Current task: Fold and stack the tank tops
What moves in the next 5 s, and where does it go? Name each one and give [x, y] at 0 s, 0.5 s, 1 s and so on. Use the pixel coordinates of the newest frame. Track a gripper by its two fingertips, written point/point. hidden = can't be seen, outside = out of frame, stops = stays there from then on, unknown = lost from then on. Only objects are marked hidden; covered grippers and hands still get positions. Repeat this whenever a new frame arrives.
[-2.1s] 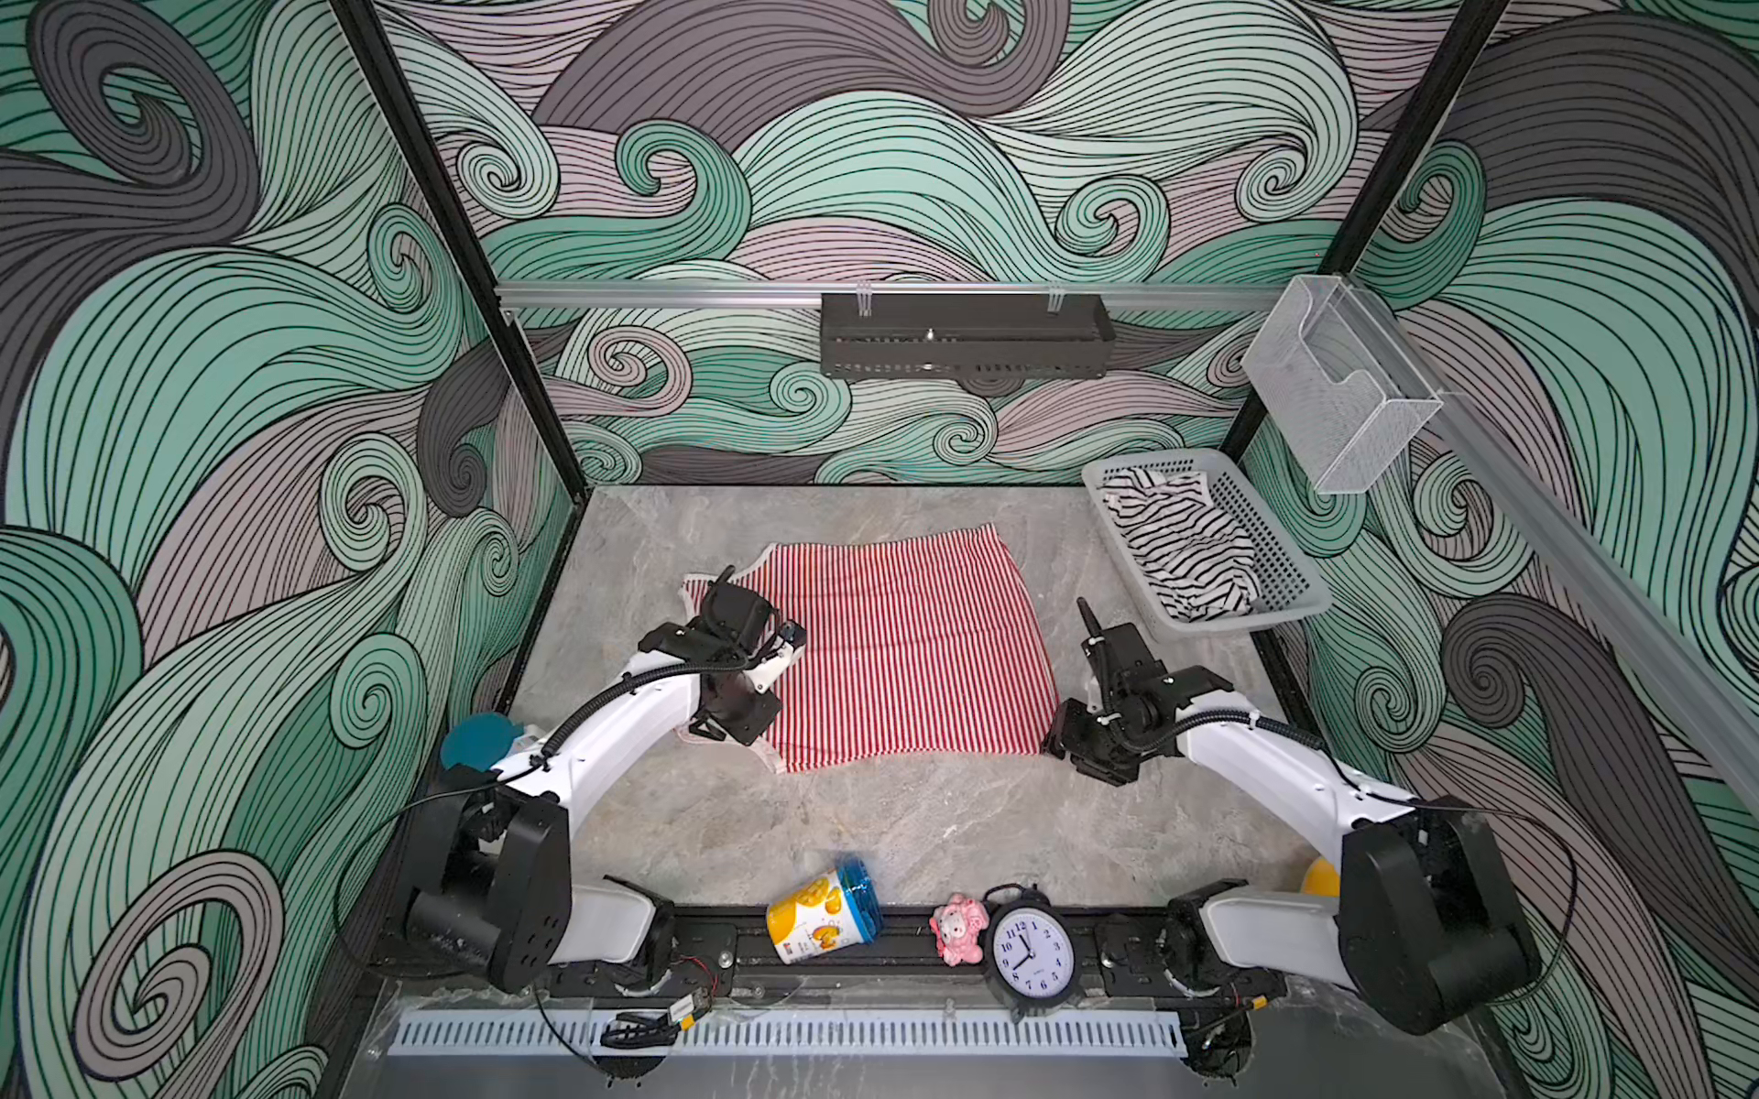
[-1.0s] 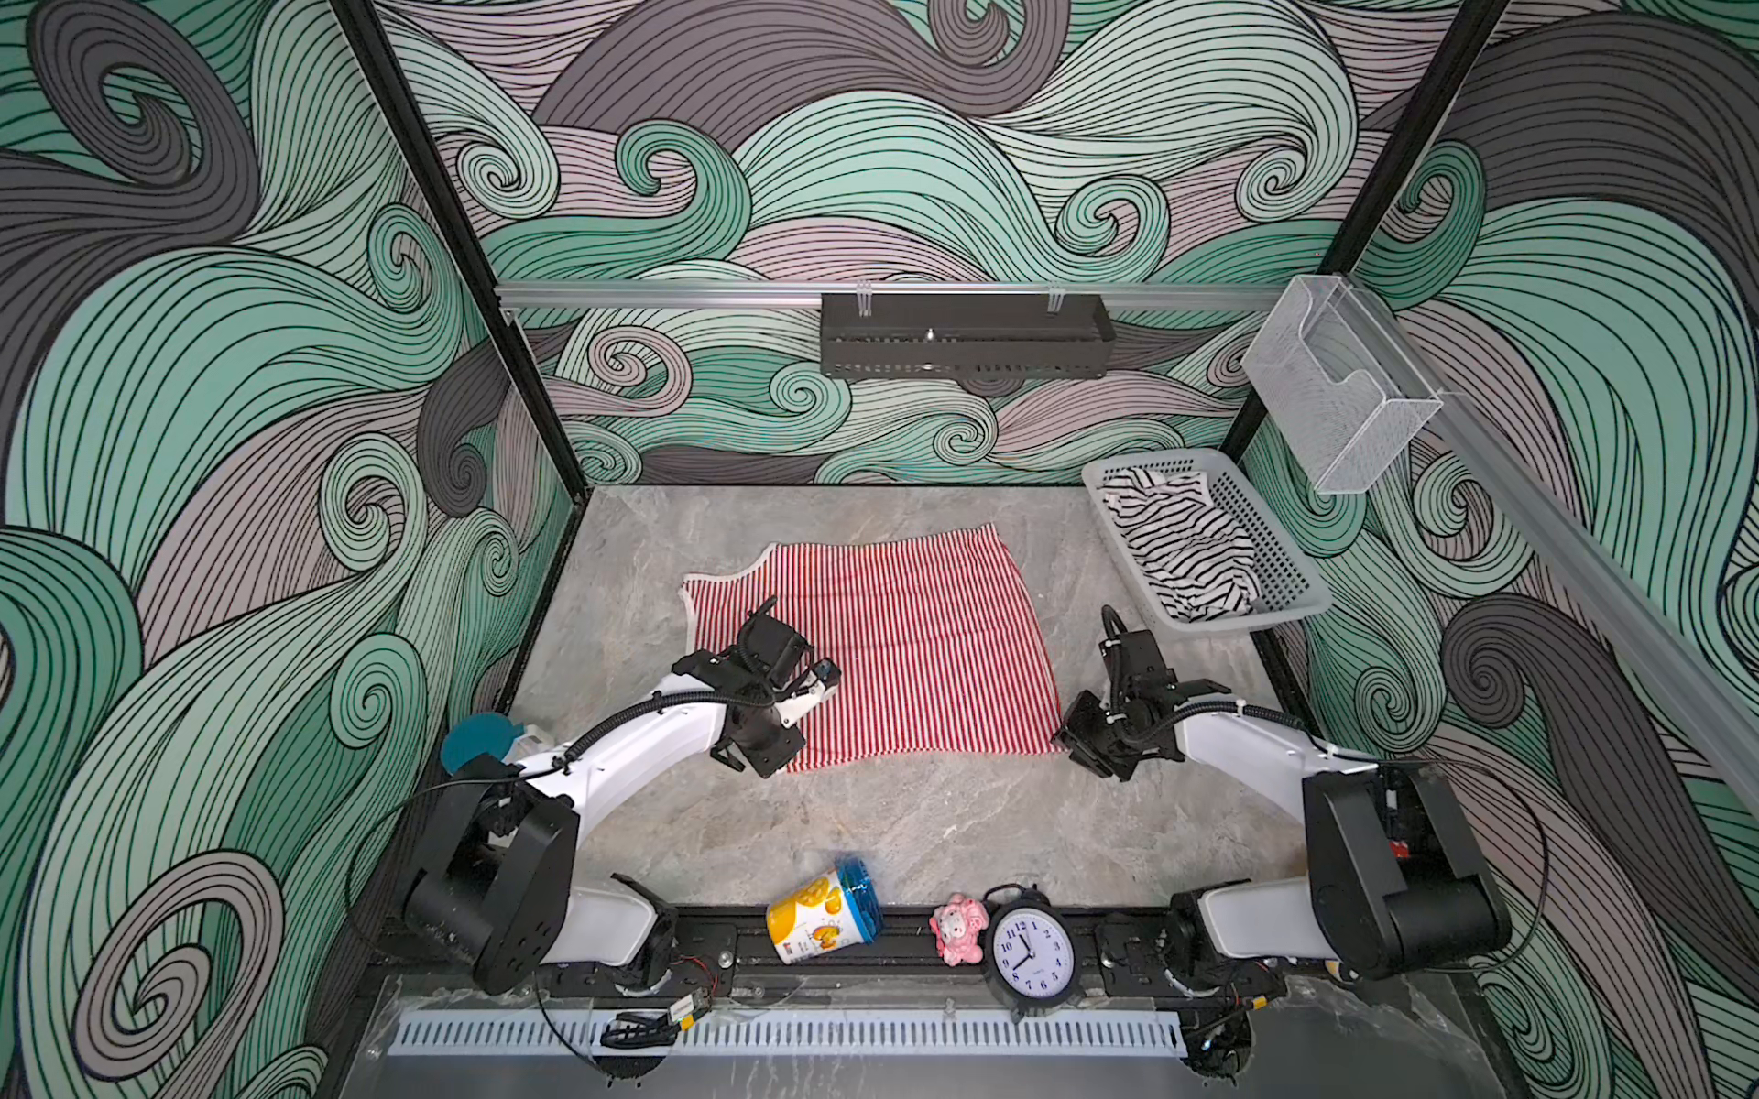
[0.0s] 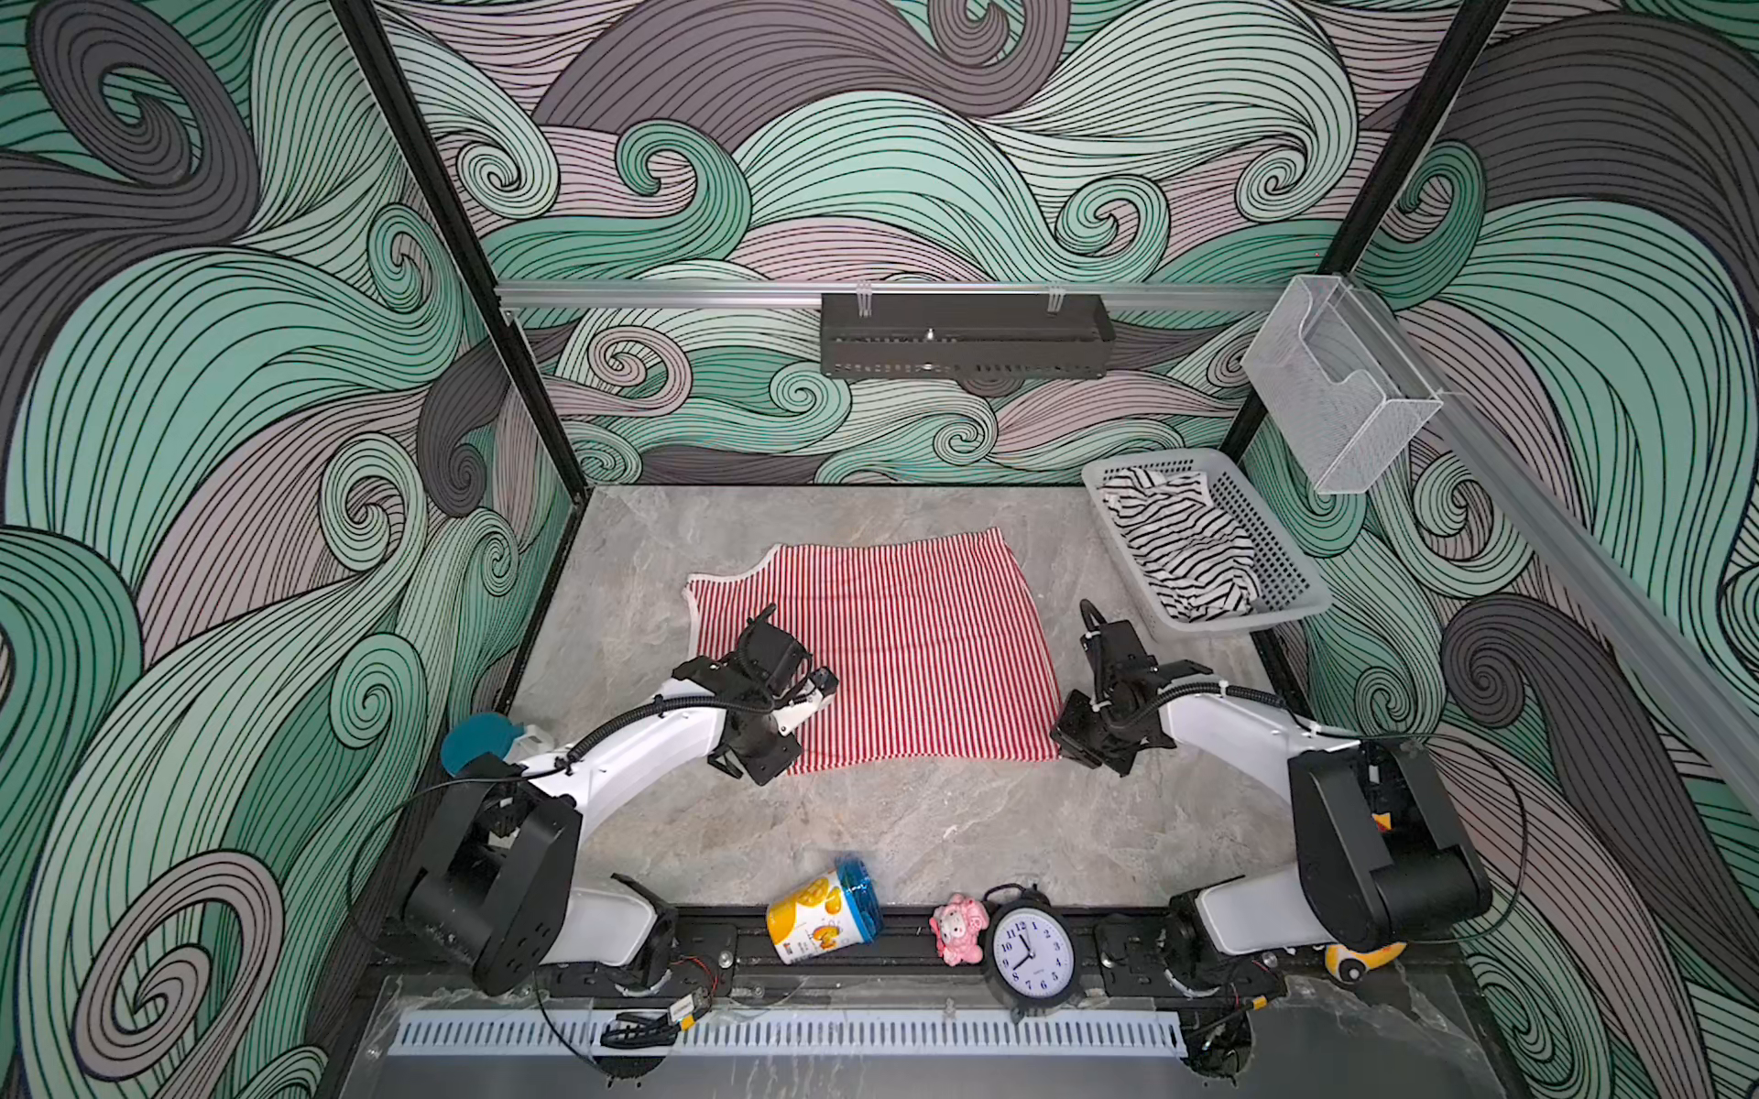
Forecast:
robot's left gripper: [766, 742]/[782, 762] [776, 752]/[791, 775] [778, 773]/[791, 794] [780, 772]/[787, 785] [783, 777]/[784, 778] [781, 777]/[782, 778] [785, 731]/[785, 732] [784, 691]/[785, 692] [780, 689]/[780, 690] [769, 664]/[777, 676] [722, 679]/[742, 704]
robot's right gripper: [1061, 751]/[1062, 752] [1066, 751]/[1066, 751] [1066, 750]/[1067, 751] [1066, 748]/[1066, 748] [1069, 746]/[1070, 746] [1078, 738]/[1078, 738] [1075, 696]/[1076, 696] [1066, 668]/[1066, 668] [1057, 656]/[1057, 656] [1045, 631]/[1060, 641] [1019, 670]/[1031, 676]

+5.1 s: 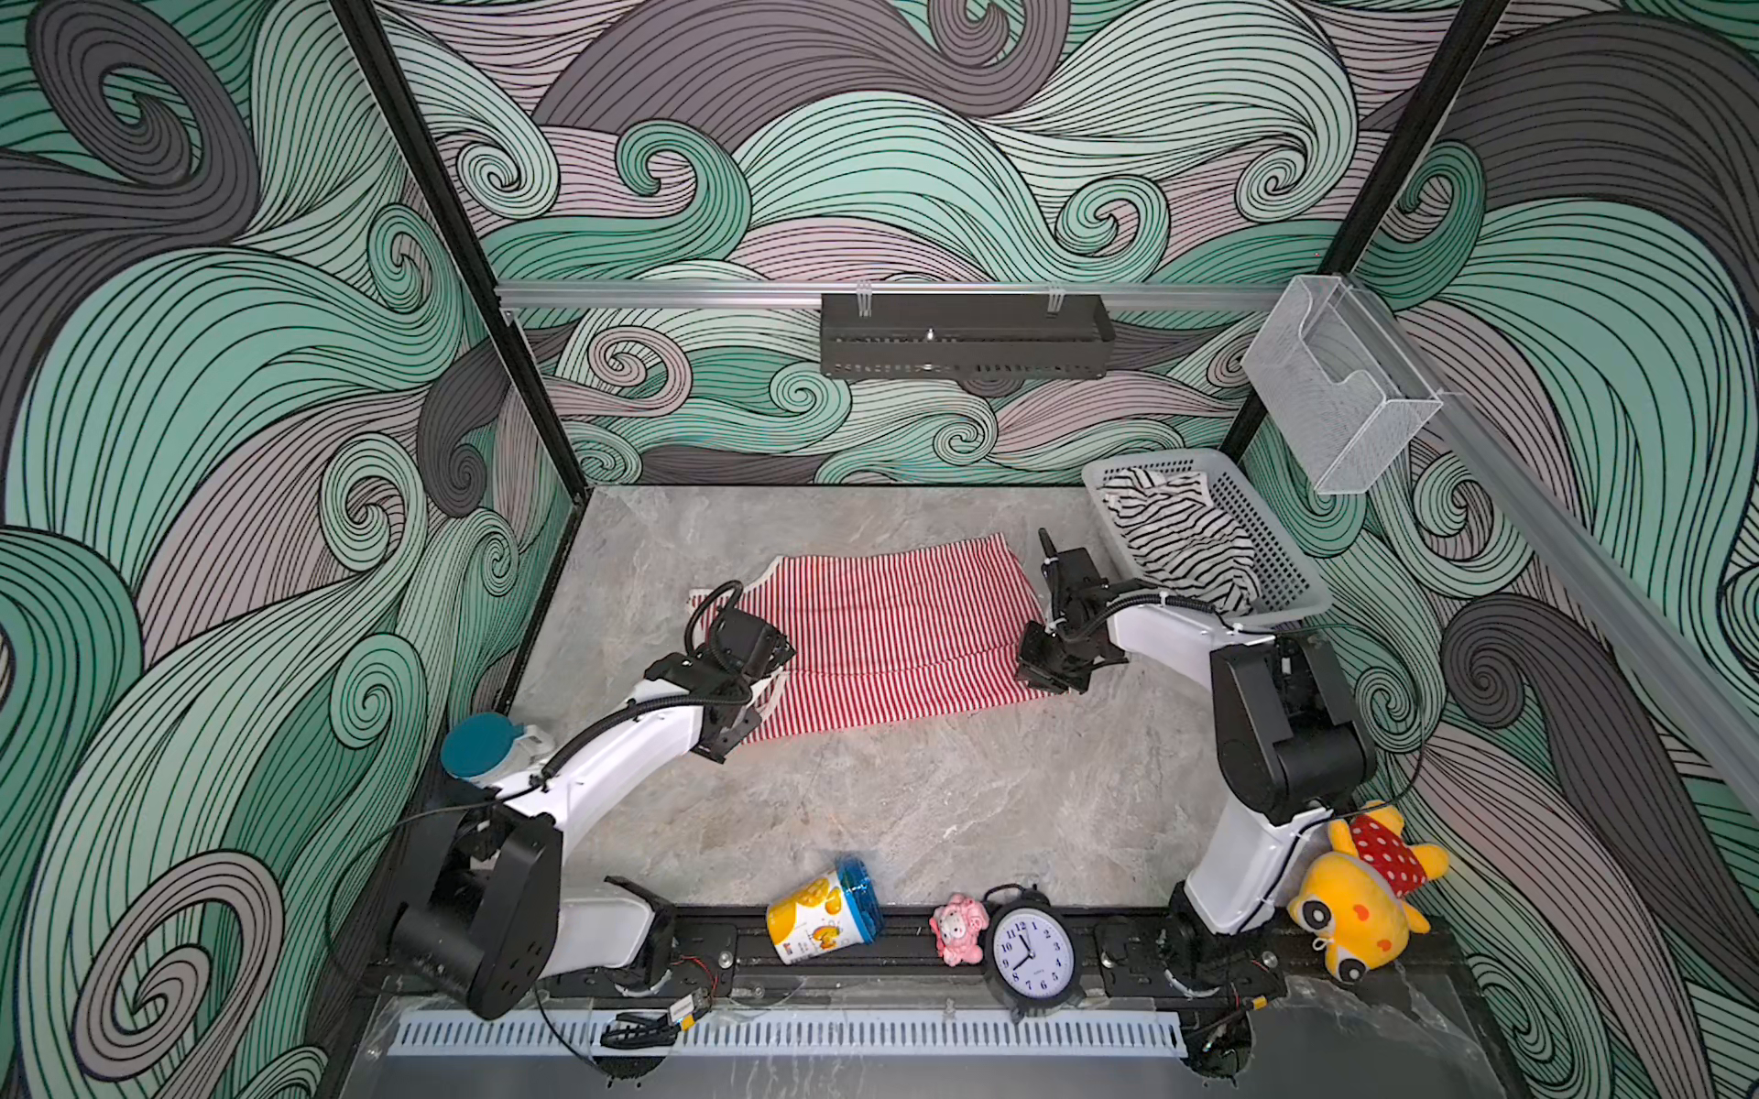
red and white striped tank top: [879, 637] [879, 637] [879, 637] [879, 637] [879, 637] [879, 637] [875, 642] [866, 653] [864, 676] [863, 700] [864, 703]
robot's left gripper: [702, 691]/[727, 721] [695, 714]/[723, 750] [685, 722]/[713, 754] [676, 713]/[706, 740] [668, 702]/[699, 724] [659, 703]/[690, 722] [659, 706]/[689, 726] [648, 718]/[676, 741] [632, 751]/[659, 779] [620, 754]/[650, 785] [640, 658]/[679, 686]
robot's right gripper: [1016, 677]/[1028, 683] [1013, 678]/[1025, 684] [1013, 679]/[1025, 686] [1013, 680]/[1025, 686] [1013, 680]/[1024, 686] [1013, 680]/[1024, 686] [1014, 682]/[1025, 688] [1010, 710]/[1022, 716] [1008, 756]/[1021, 761] [1000, 790]/[1018, 795] [999, 702]/[1028, 712]

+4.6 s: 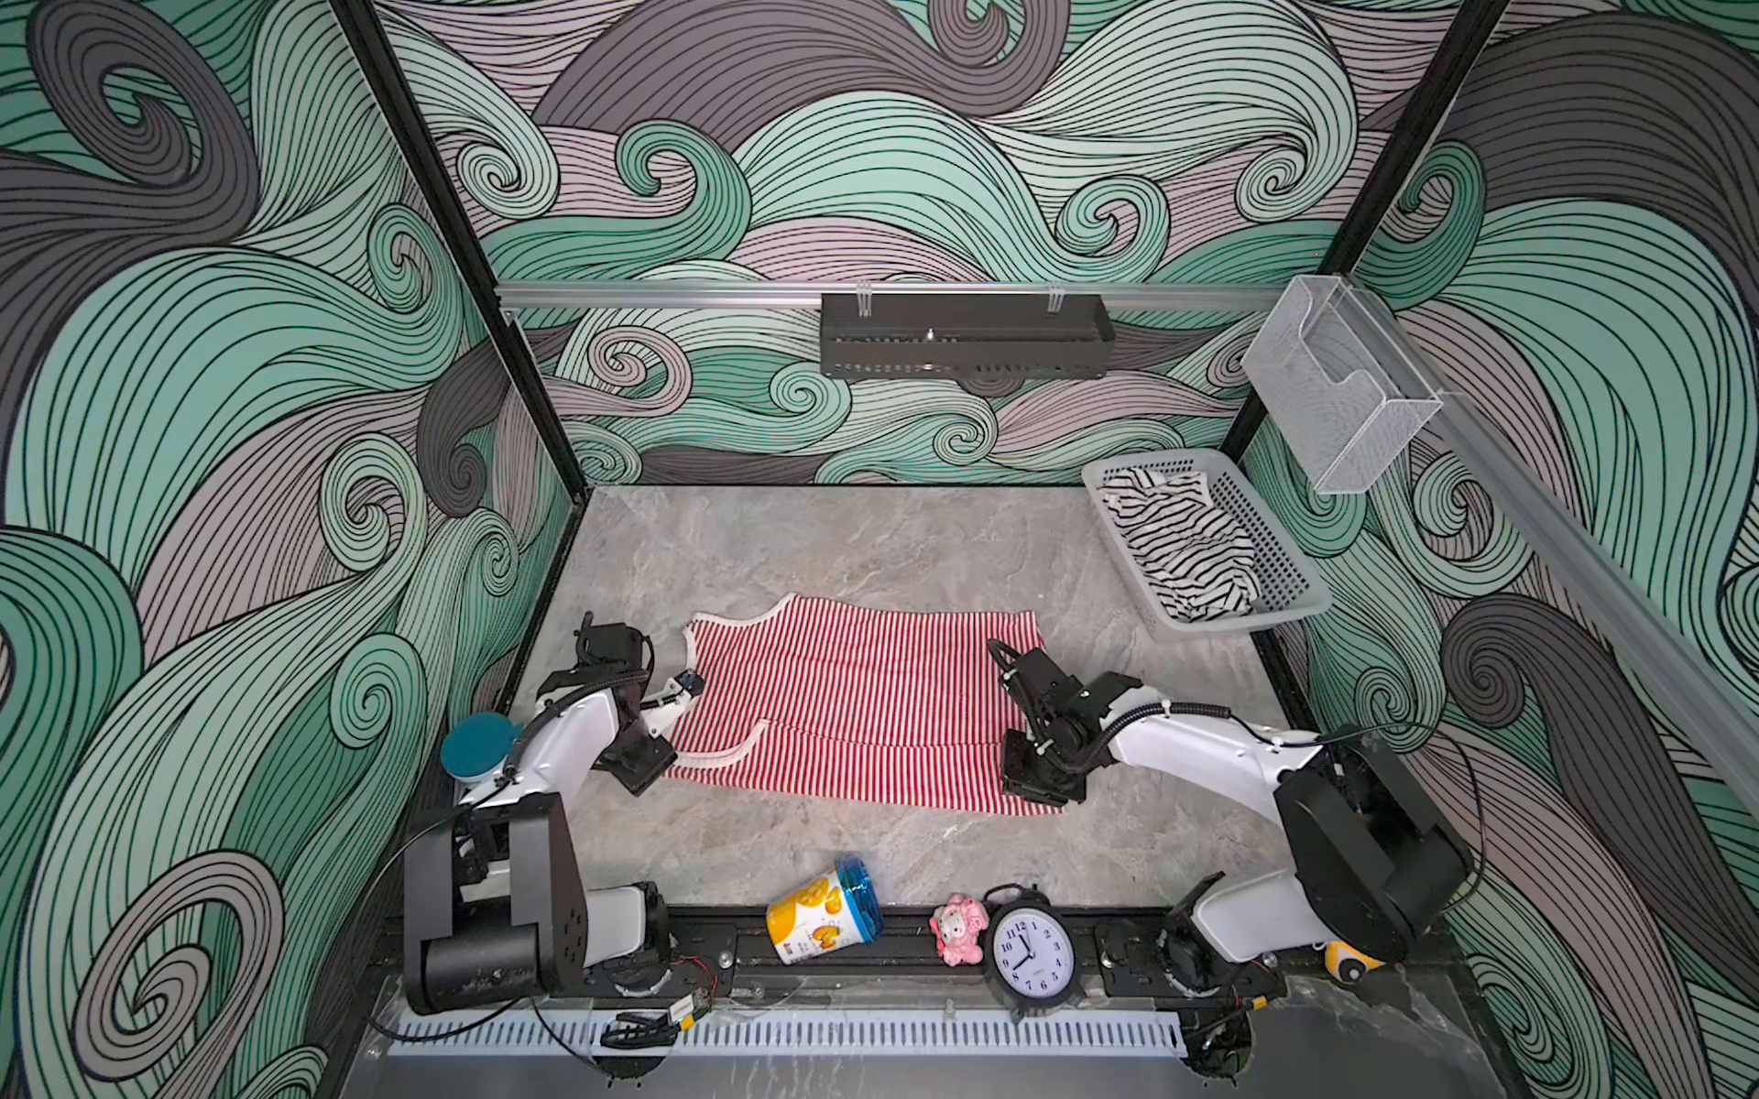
robot's left gripper: [620, 748]/[651, 778] [650, 644]/[689, 670] [747, 573]/[776, 587] [763, 581]/[792, 591] [764, 583]/[793, 593] [765, 585]/[796, 594] [781, 587]/[808, 597] [780, 592]/[799, 600] [791, 596]/[796, 598] [785, 607]/[787, 608] [778, 601]/[780, 602]
robot's right gripper: [1004, 790]/[1023, 796] [1004, 688]/[1032, 699] [1035, 612]/[1051, 620] [1033, 610]/[1046, 616] [1026, 613]/[1034, 617] [1026, 614]/[1027, 614] [1028, 614]/[1028, 614] [1028, 620]/[1028, 620] stops

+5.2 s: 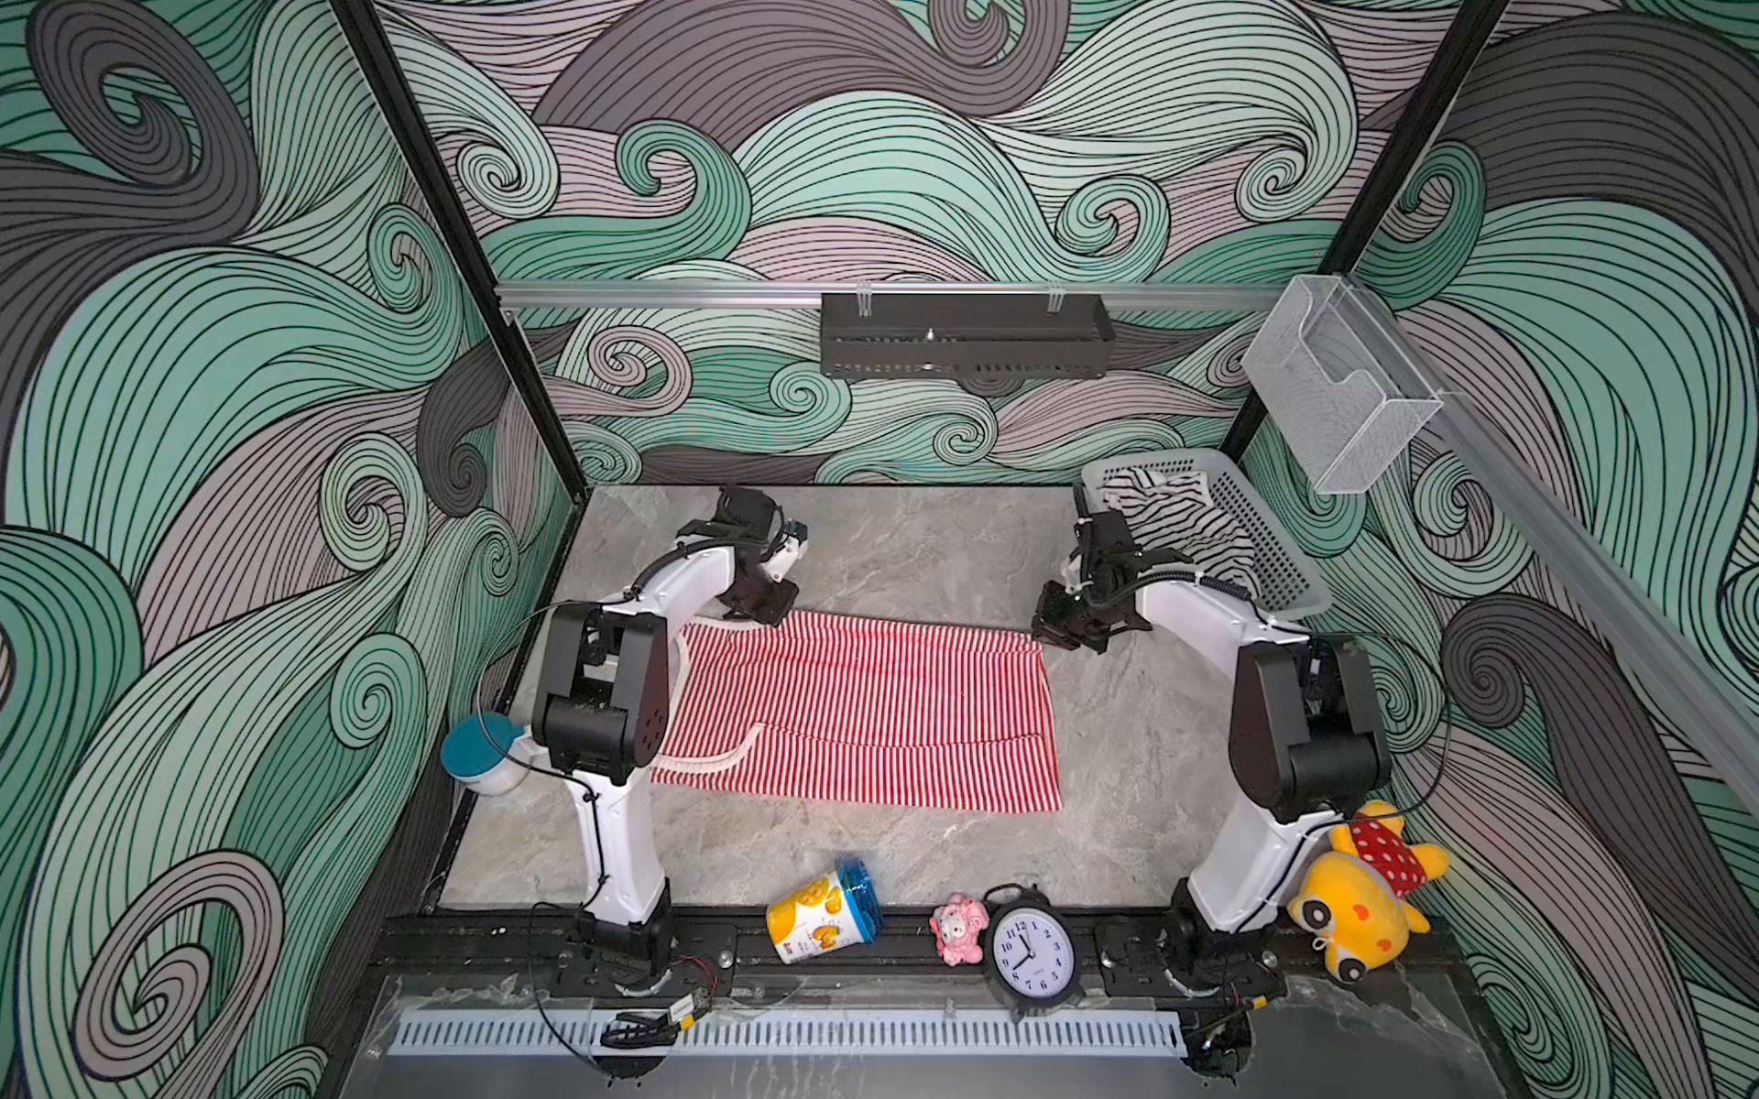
robot's left gripper: [774, 611]/[777, 612] [766, 640]/[770, 641] [766, 673]/[769, 675] [763, 695]/[767, 697] [759, 699]/[763, 701] [757, 705]/[762, 707] [773, 693]/[789, 703] [769, 706]/[786, 717] stops
robot's right gripper: [1034, 636]/[1035, 636] [1039, 668]/[1039, 668] [1042, 694]/[1043, 694] [1045, 708]/[1045, 708] [1050, 714]/[1050, 714] [1048, 727]/[1049, 727] [1047, 716]/[1062, 722] [1037, 725]/[1052, 733] [1034, 736]/[1050, 743] stops

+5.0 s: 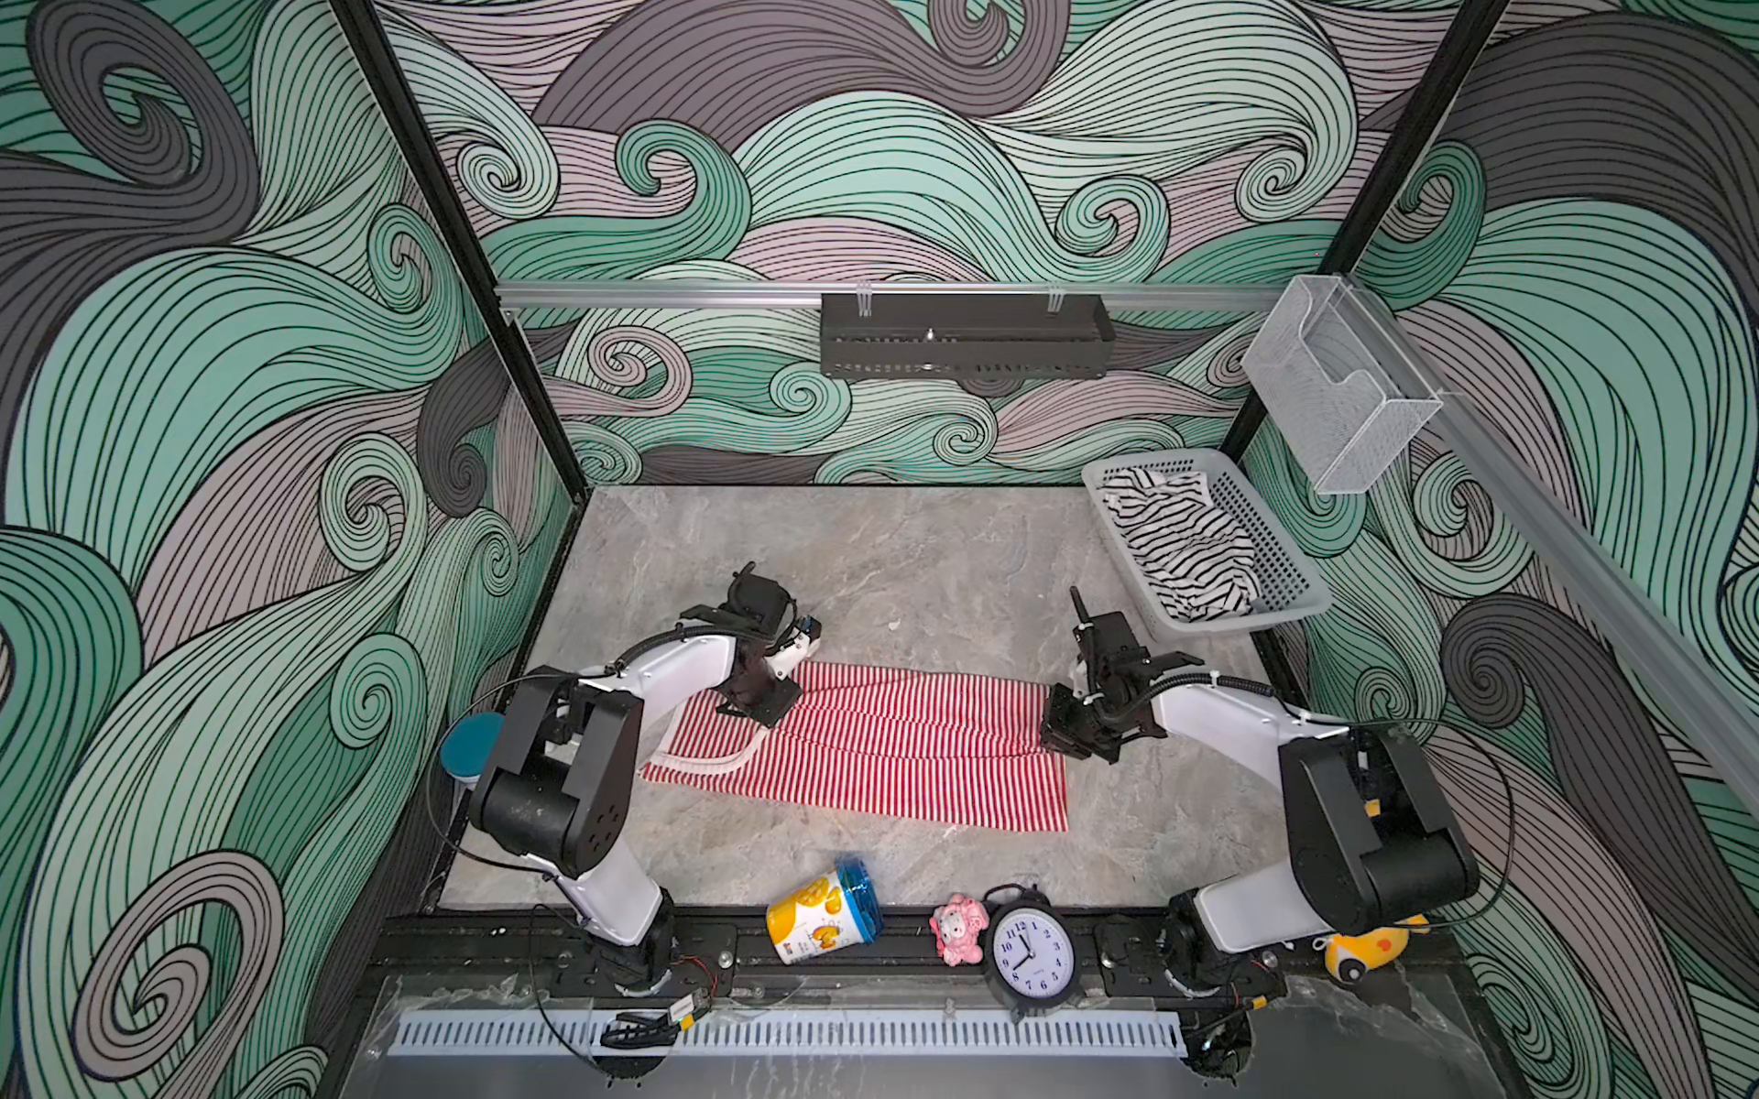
red and white striped tank top: [866, 745] [862, 746] [860, 748] [860, 751] [862, 751] [866, 747] [870, 743] [879, 731] [889, 720] [893, 718] [907, 709]
robot's left gripper: [775, 708]/[776, 709] [768, 715]/[768, 715] [762, 728]/[763, 728] [760, 736]/[768, 744] [751, 703]/[769, 718] [762, 707]/[773, 717] [752, 703]/[763, 714] [772, 646]/[783, 657] [777, 619]/[794, 634] [752, 714]/[770, 729] [760, 698]/[775, 712]
robot's right gripper: [1040, 742]/[1043, 743] [1043, 733]/[1044, 734] [1049, 741]/[1049, 741] [1051, 752]/[1052, 752] [1036, 722]/[1047, 727] [1018, 740]/[1019, 740] [1024, 746]/[1025, 746] [1008, 728]/[1026, 736] [997, 681]/[1015, 688] [1001, 702]/[1018, 708] [1007, 716]/[1024, 722]

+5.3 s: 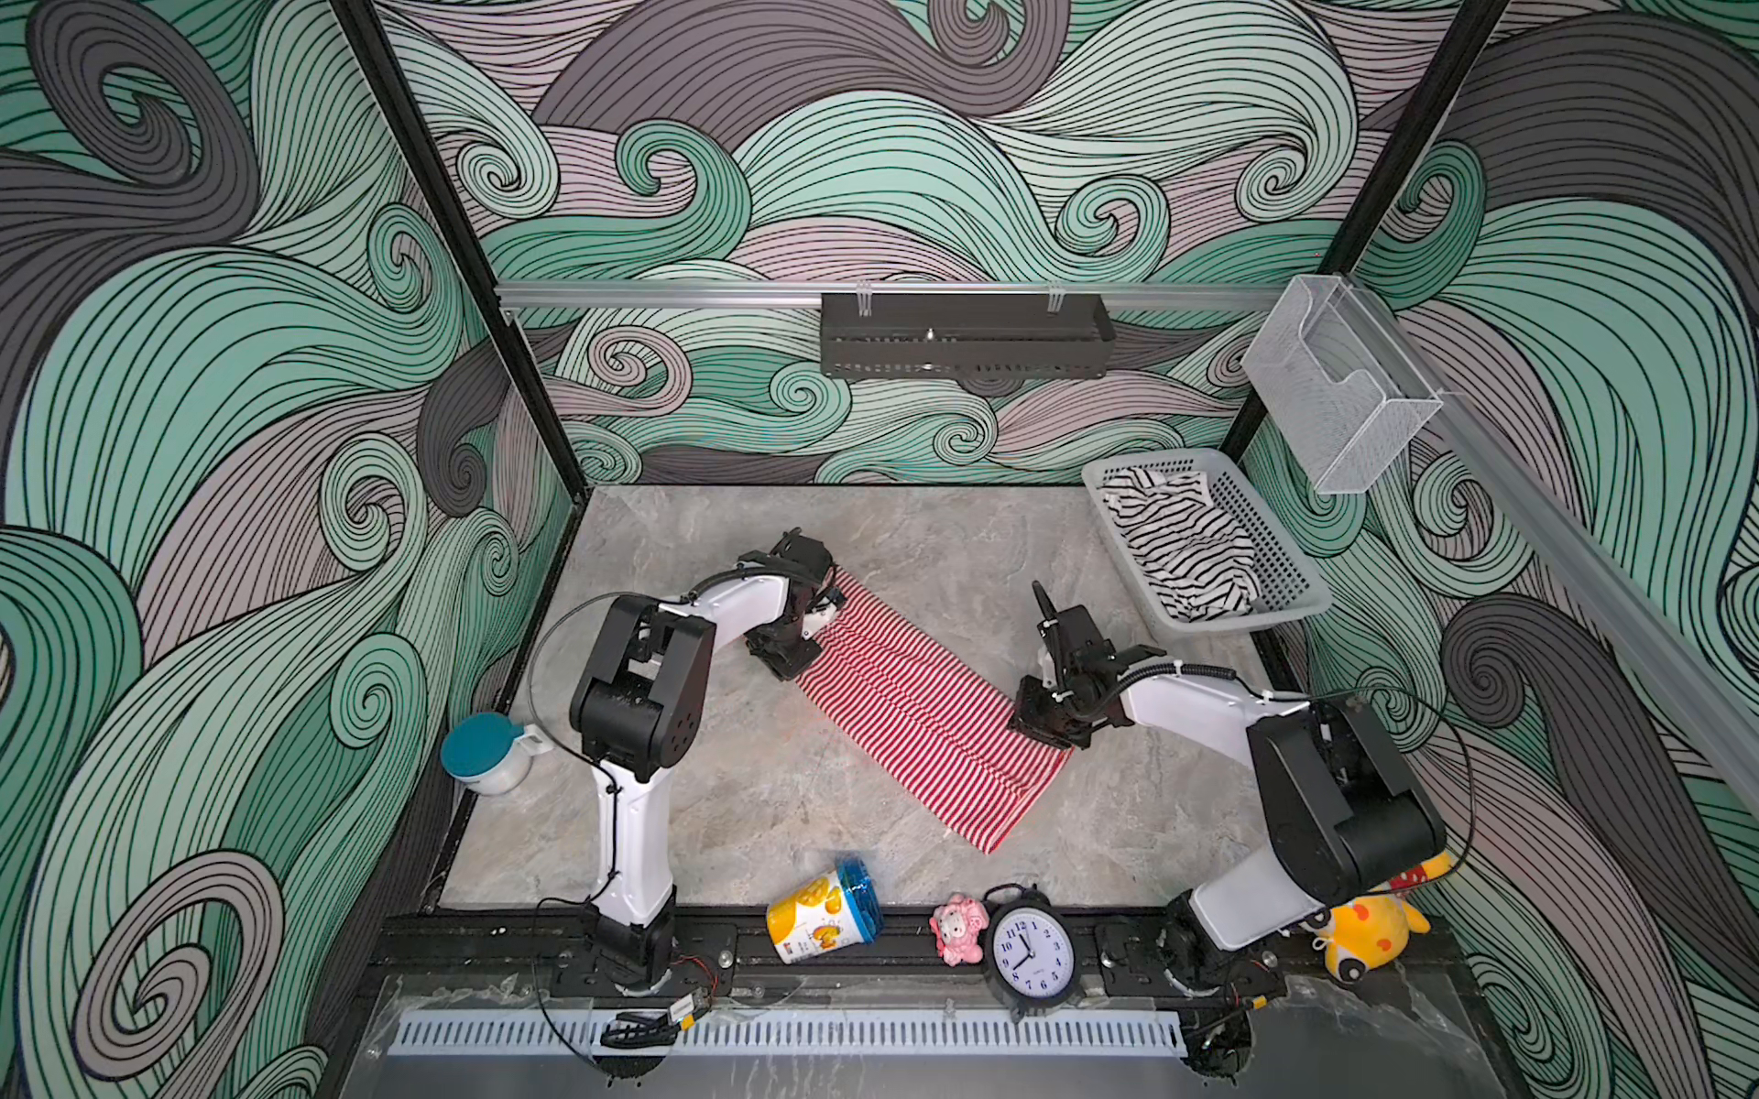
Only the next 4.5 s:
red and white striped tank top: [915, 703] [895, 688] [875, 672] [863, 662] stops
robot's left gripper: [772, 660]/[787, 675] [796, 585]/[810, 600] [764, 592]/[780, 606] [745, 649]/[764, 664] [757, 713]/[776, 734] [768, 728]/[787, 752] [775, 733]/[793, 759] [779, 745]/[796, 772] [789, 783]/[801, 812] [792, 793]/[803, 822]
robot's right gripper: [1009, 728]/[1025, 734] [990, 767]/[1008, 774] [912, 773]/[930, 777] [898, 764]/[920, 769] [916, 790]/[941, 797] [916, 793]/[942, 805] [924, 798]/[943, 808] [930, 803]/[931, 803] stops

